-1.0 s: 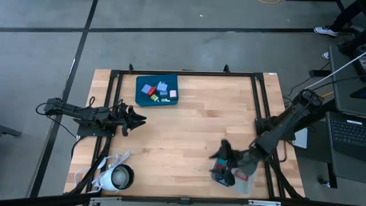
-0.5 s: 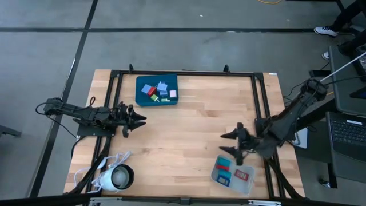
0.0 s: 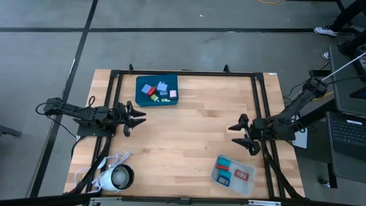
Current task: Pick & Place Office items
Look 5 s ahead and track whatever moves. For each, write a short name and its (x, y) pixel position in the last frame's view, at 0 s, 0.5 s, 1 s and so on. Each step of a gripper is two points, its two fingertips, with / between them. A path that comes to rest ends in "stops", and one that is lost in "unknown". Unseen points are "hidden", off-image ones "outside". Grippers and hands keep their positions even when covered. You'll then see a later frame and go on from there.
robot's left gripper: (147, 114)/(147, 119) (147, 123)/(145, 128) (147, 123)/(146, 128) (148, 123)/(147, 127) (148, 117)/(148, 121) stops
robot's right gripper: (232, 140)/(229, 129) (226, 134)/(226, 124) (225, 131)/(227, 122) (231, 149)/(227, 139) (232, 125)/(229, 117) (234, 120)/(231, 112) stops

